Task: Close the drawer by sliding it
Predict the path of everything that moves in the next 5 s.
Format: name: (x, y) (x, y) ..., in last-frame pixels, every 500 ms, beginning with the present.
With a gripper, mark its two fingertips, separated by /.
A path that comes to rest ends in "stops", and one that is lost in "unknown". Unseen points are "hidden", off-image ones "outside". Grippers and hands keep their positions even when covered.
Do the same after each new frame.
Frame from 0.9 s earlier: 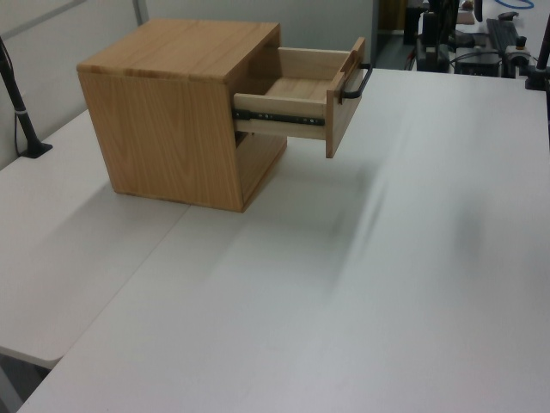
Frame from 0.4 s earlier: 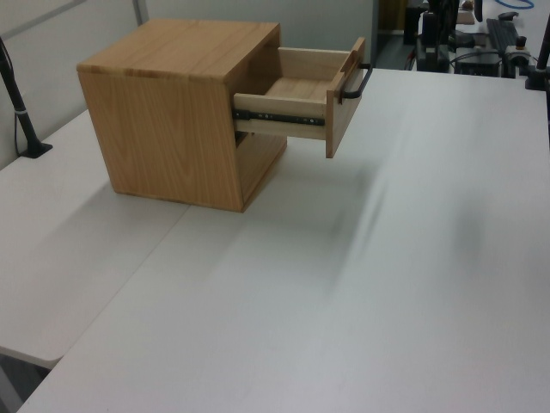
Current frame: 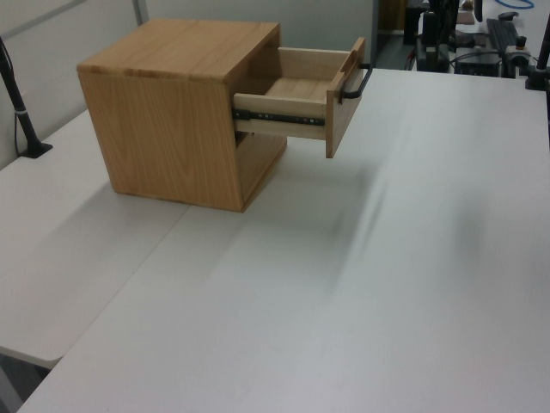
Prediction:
wooden drawer with black handle: (302, 97) (302, 97) (302, 97) (302, 97) (298, 97) (271, 94) (238, 91) (225, 90) (215, 89) stops
gripper: (443, 45)/(432, 62) (440, 54)/(434, 64) (432, 69)/(429, 73) (389, 78)/(387, 82) (368, 90)/(367, 91) (340, 86)/(339, 86) (303, 83)/(301, 84) (284, 82)/(283, 82) (277, 79)/(276, 79) (296, 73)/(292, 74) (388, 70)/(373, 82)

